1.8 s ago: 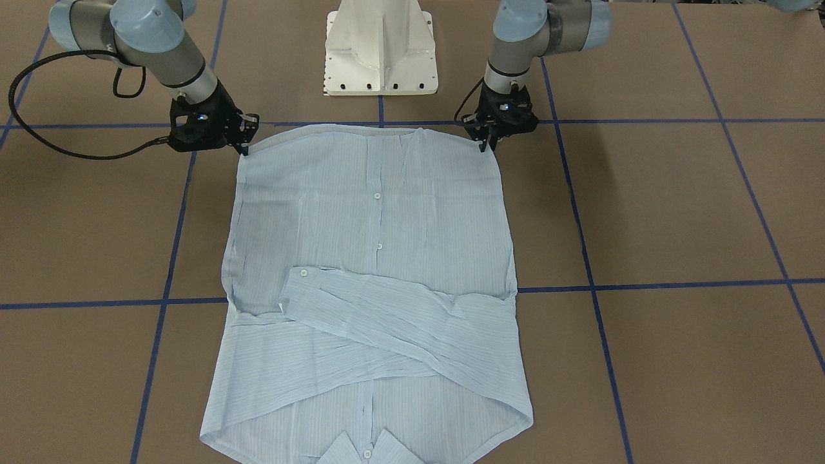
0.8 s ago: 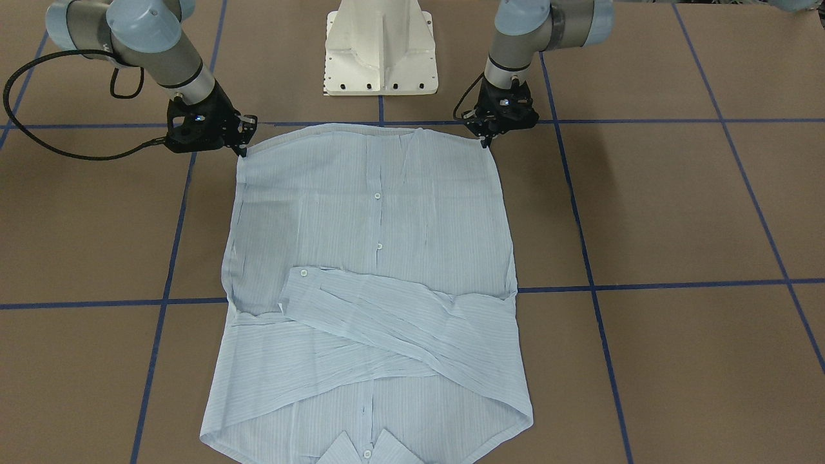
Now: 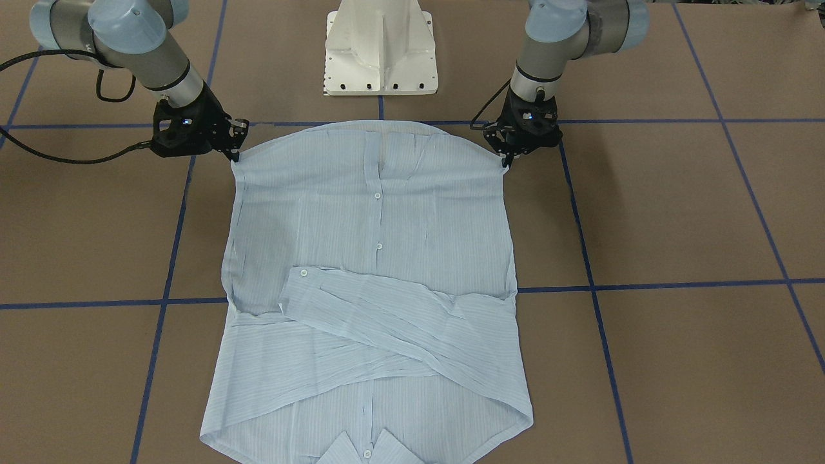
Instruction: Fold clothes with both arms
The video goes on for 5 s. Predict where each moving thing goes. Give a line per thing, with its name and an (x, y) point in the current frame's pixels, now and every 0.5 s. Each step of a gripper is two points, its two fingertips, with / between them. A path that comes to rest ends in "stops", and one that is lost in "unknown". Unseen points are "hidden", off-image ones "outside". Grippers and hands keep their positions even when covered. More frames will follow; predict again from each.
light blue button-up shirt: (371, 309) (371, 312) (371, 314) (371, 315) (371, 318) (371, 332) (370, 347) (370, 356) stops
robot's left gripper: (504, 166)/(504, 166) (505, 165)/(505, 165) (503, 153)/(503, 153) (510, 143)/(510, 143) (509, 163)/(509, 163) (525, 236)/(525, 236) (532, 312)/(532, 312) (552, 347)/(552, 347) (547, 364)/(547, 364) (546, 366)/(546, 366) (555, 368)/(541, 368)
robot's right gripper: (236, 159)/(236, 159) (227, 164)/(226, 164) (225, 161)/(225, 161) (217, 164)/(217, 164) (208, 189)/(208, 189) (204, 256)/(204, 256) (211, 326)/(210, 326) (193, 371)/(193, 371) (187, 383)/(187, 383) (194, 387)/(194, 387) (209, 391)/(171, 382)

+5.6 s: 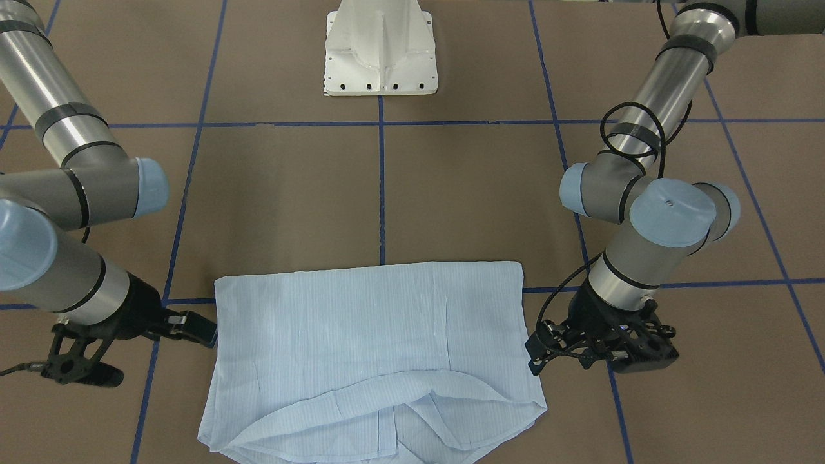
light blue button-up shirt: (369, 363) (369, 363) (369, 363) (369, 363) (369, 363) (369, 363) (339, 330) (303, 289) (280, 253) (283, 225) (284, 210)
robot's left gripper: (581, 365)/(534, 370) (575, 364)/(529, 370) (575, 363)/(529, 369) (576, 362)/(530, 368) (576, 362)/(531, 368) (576, 362)/(531, 368) (574, 360)/(528, 366) (576, 352)/(529, 357) (577, 347)/(531, 350) (571, 343)/(525, 346) (519, 300)/(477, 302)
robot's right gripper: (212, 342)/(162, 336) (237, 293)/(191, 290) (245, 289)/(201, 288) (239, 293)/(204, 292) (230, 293)/(216, 293) (226, 291)/(226, 291) (218, 251)/(217, 251) (185, 174)/(184, 174) (220, 75)/(220, 75) (252, 46)/(242, 52) (259, 94)/(222, 116)

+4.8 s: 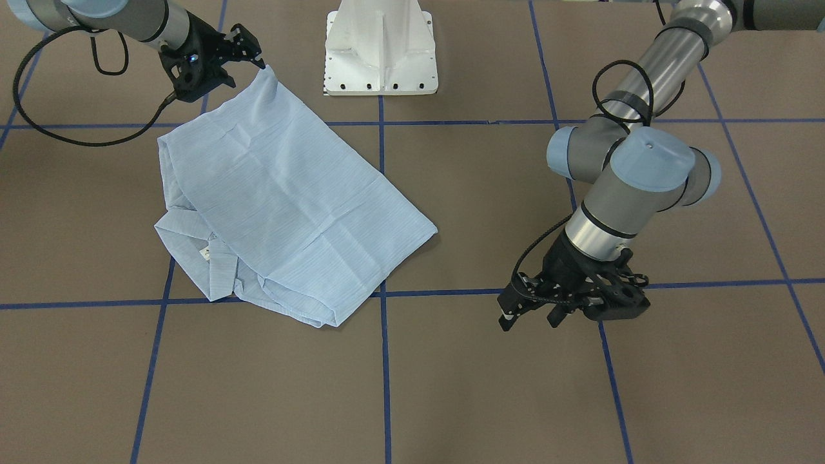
light blue button-up shirt: (284, 210) (284, 210) (284, 210) (284, 210) (284, 210) (284, 210) (288, 215) (296, 224) (306, 236) (330, 270) (341, 287)
robot's left gripper: (550, 325)/(505, 328) (479, 268)/(440, 273) (451, 241)/(413, 250) (439, 229)/(402, 239) (437, 227)/(401, 236) (432, 230)/(405, 237) (417, 234)/(417, 234) (430, 249)/(429, 249) (436, 311)/(436, 312) (455, 384)/(455, 384) (437, 407)/(437, 407)
robot's right gripper: (262, 69)/(236, 85) (240, 125)/(199, 145) (226, 145)/(182, 163) (225, 148)/(181, 166) (224, 151)/(180, 168) (223, 152)/(179, 169) (221, 154)/(177, 170) (220, 155)/(176, 172) (218, 159)/(174, 174) (220, 164)/(176, 179) (219, 170)/(174, 185)

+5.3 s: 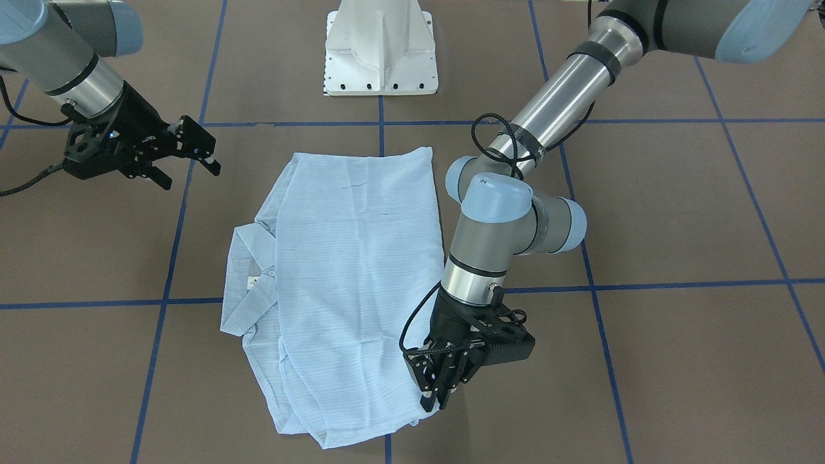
robot's left gripper: (435, 407)/(429, 408) (457, 397)/(409, 406) (481, 333)/(436, 341) (483, 215)/(447, 218) (448, 163)/(419, 172) (434, 152)/(407, 162) (435, 154)/(409, 164) (432, 155)/(409, 165) (427, 155)/(408, 163) (422, 159)/(413, 162) (416, 158)/(416, 158)

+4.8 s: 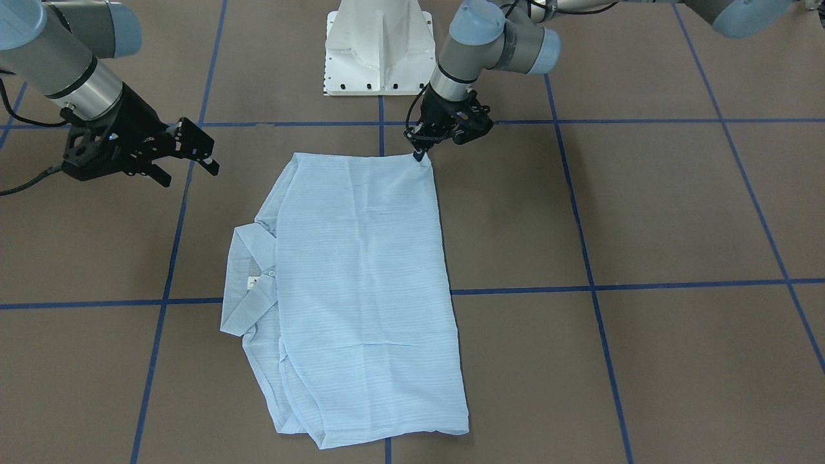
robot's right gripper: (216, 173)/(172, 184) (233, 173)/(191, 178) (299, 171)/(259, 167) (323, 176)/(284, 166) (320, 180)/(281, 169) (319, 178)/(281, 167) (317, 179)/(281, 169) (313, 179)/(285, 170) (309, 175)/(293, 171) (307, 174)/(297, 171) (304, 173)/(303, 172)

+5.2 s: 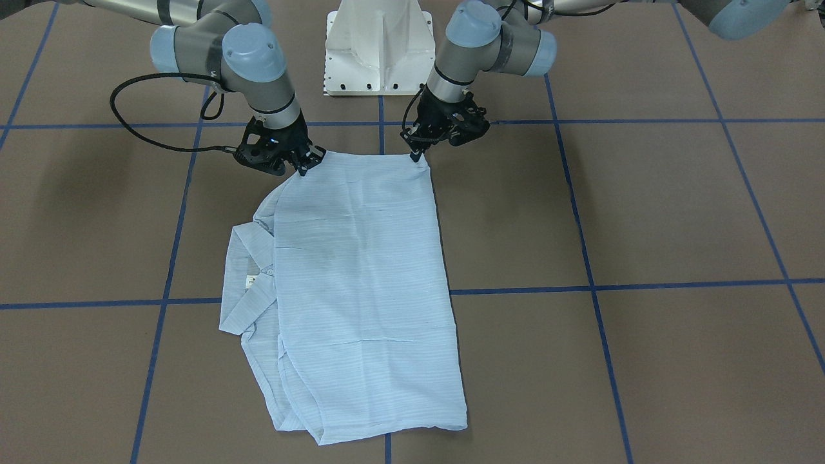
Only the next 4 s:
light blue button-up shirt: (352, 296) (353, 294) (357, 248) (362, 197) (364, 198) (365, 218) (369, 231) (371, 239) (371, 241)
robot's left gripper: (413, 159)/(413, 159) (415, 151)/(414, 151) (412, 105)/(411, 105) (420, 40)/(419, 40) (425, 49)/(425, 49) (438, 127)/(437, 127) (453, 207)/(452, 207) (471, 235)/(471, 235) (465, 242)/(465, 242)
robot's right gripper: (304, 171)/(304, 171) (312, 154)/(312, 154) (315, 122)/(314, 121) (315, 76)/(314, 76) (310, 100)/(309, 100) (304, 168)/(304, 168) (316, 237)/(315, 237) (325, 259)/(325, 259) (327, 278)/(326, 278)

